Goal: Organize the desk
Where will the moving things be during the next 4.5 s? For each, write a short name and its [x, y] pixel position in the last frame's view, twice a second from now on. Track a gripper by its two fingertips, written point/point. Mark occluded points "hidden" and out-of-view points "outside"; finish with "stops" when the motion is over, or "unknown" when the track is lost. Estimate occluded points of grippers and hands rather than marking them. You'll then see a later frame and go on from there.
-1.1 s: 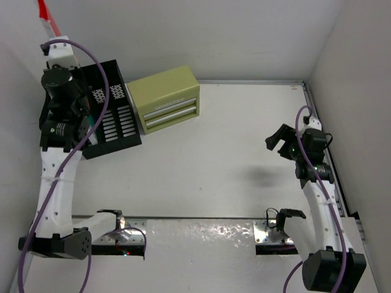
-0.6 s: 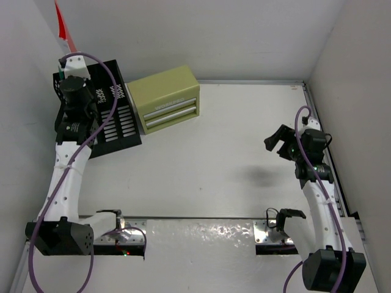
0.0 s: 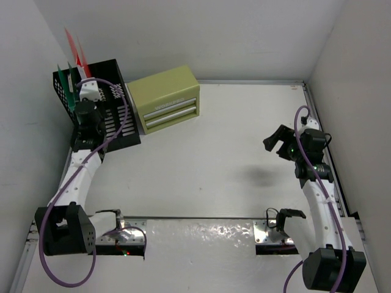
red folder: [87, 78] [93, 85] [96, 90] [97, 92] [100, 94] [102, 95] stops
robot's left gripper: [91, 101]/[95, 100] [99, 106]/[102, 105] [99, 110]/[103, 110] [100, 113]/[104, 113] [102, 118]/[107, 118] [90, 107]/[112, 107] [104, 138]/[124, 146] [100, 160]/[121, 169] [114, 161]/[132, 173] [113, 159]/[132, 171]
robot's right gripper: [265, 140]/[283, 147] [265, 140]/[283, 147] [265, 140]/[283, 147] [265, 141]/[283, 147] [265, 141]/[283, 148] [264, 141]/[282, 148] [262, 144]/[280, 150] [262, 162]/[280, 168] [268, 163]/[288, 170] [269, 164]/[289, 171]

